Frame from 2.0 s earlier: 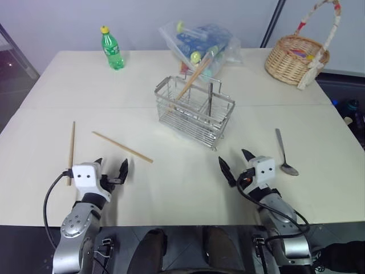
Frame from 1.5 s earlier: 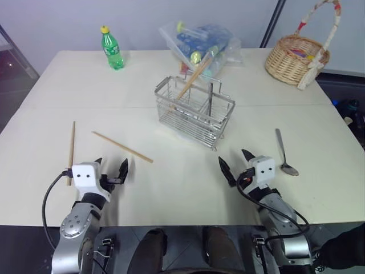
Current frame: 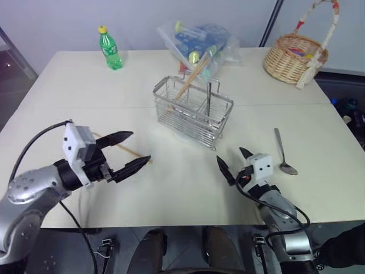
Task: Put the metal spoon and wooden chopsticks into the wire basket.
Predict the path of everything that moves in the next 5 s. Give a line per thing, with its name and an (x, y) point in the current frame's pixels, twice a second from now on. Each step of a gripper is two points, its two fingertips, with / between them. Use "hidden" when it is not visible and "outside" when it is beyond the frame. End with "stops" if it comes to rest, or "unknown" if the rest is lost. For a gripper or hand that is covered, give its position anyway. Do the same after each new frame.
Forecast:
metal spoon: (285, 155) (285, 155) (285, 155) (285, 155) (285, 155) (285, 155) (283, 154) (281, 153) (266, 126) (243, 93) (220, 59)
left gripper: (133, 132)/(151, 156) (154, 147)/(163, 174) (161, 144)/(168, 173) (163, 143)/(172, 171) (161, 135)/(173, 163) (162, 134)/(176, 161) (162, 135)/(177, 161) (163, 137)/(175, 165) (162, 133)/(174, 160) (159, 126)/(172, 152) (155, 120)/(169, 144)
right gripper: (217, 155)/(239, 147) (246, 132)/(274, 124) (277, 134)/(304, 130) (262, 148)/(287, 137) (267, 152)/(288, 140) (270, 151)/(285, 144) (272, 149)/(278, 146) (272, 149)/(276, 146) (259, 124)/(263, 122) (238, 90)/(242, 88) (217, 56)/(222, 55)

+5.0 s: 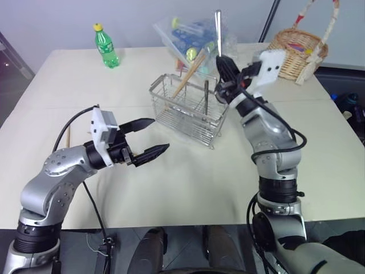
metal spoon: (220, 59) (208, 68) (206, 70) (208, 104) (208, 106) (209, 107) stops
left gripper: (155, 120)/(169, 144) (153, 119)/(168, 143) (149, 117)/(165, 140) (149, 116)/(165, 139) (137, 117)/(156, 135) (126, 118)/(147, 130) (112, 119)/(136, 125) (95, 124)/(122, 121) (86, 144)/(111, 136) (99, 151)/(121, 141) (100, 151)/(120, 143)
right gripper: (217, 56)/(222, 55) (205, 65)/(210, 64) (202, 67)/(207, 66) (192, 67)/(217, 64) (203, 108)/(222, 93) (214, 149)/(227, 121) (223, 185)/(228, 147) (216, 176)/(220, 140) (214, 170)/(220, 137) (221, 161)/(230, 134) (225, 159)/(235, 134)

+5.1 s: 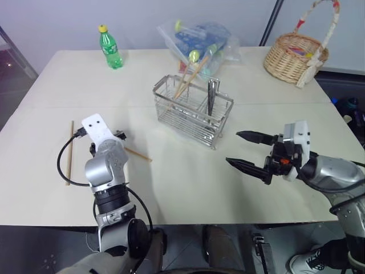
wooden chopstick: (123, 147) (114, 154) (108, 140) (98, 69) (137, 39) (156, 41) (164, 44) (171, 52) (170, 76) stops
left gripper: (100, 151)/(120, 143) (108, 150)/(111, 148) (102, 130)/(105, 129) (91, 42)/(95, 42) (134, 0)/(138, 0) (155, 0)/(159, 0) (164, 11)/(168, 12) (170, 27)/(177, 29) (157, 24)/(183, 27) (116, 4)/(146, 3) (56, 71)/(85, 67)
right gripper: (225, 158)/(236, 134) (228, 156)/(239, 131) (229, 156)/(240, 131) (230, 155)/(243, 130) (227, 153)/(243, 129) (220, 150)/(238, 126) (216, 148)/(236, 125) (215, 147)/(236, 125) (217, 148)/(238, 126) (225, 143)/(245, 123) (225, 151)/(242, 127)

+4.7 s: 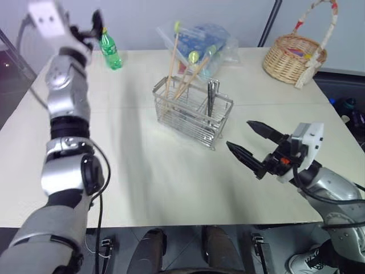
wooden chopstick: (71, 154) (71, 154) (71, 154) (71, 154) (71, 154) (71, 154) (70, 155) (91, 108) (112, 61) (143, 18) (160, 35)
left gripper: (67, 11)/(98, 9) (48, 111)/(76, 105) (56, 150)/(83, 143) (51, 152)/(77, 146) (58, 153)/(80, 147) (68, 152)/(72, 151) (68, 153)/(72, 152) (90, 103)/(94, 103) (111, 54)/(115, 53) (142, 1)/(146, 2) (159, 25)/(163, 26)
right gripper: (226, 142)/(246, 122) (224, 158)/(239, 131) (222, 167)/(233, 134) (220, 163)/(230, 131) (216, 150)/(228, 116) (219, 150)/(232, 116) (221, 155)/(232, 121) (223, 147)/(237, 116) (226, 139)/(242, 112) (229, 135)/(249, 112) (228, 132)/(251, 110)

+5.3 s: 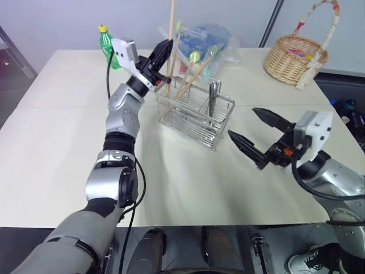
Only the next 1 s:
wooden chopstick: (171, 45) (169, 54) (183, 78)
left gripper: (169, 39)/(173, 40) (168, 53)/(172, 53) (164, 49)/(185, 55)

